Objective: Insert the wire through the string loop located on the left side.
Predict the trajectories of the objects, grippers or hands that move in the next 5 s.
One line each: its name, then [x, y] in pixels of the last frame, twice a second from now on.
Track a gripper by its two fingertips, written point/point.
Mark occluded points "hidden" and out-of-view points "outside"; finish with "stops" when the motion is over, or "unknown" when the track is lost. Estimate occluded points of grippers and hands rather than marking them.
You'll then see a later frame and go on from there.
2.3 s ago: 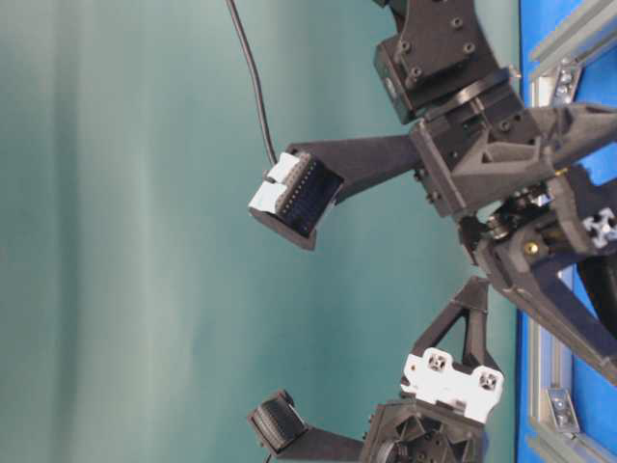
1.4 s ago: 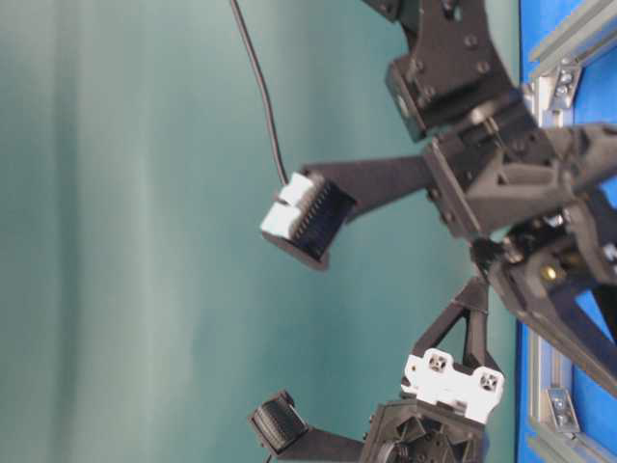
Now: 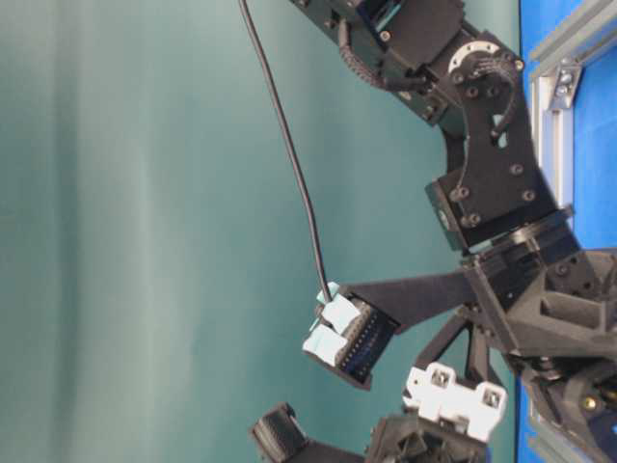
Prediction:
left gripper: [489, 292]/[484, 290] [497, 398]/[492, 396] outside outside outside outside outside outside outside outside outside

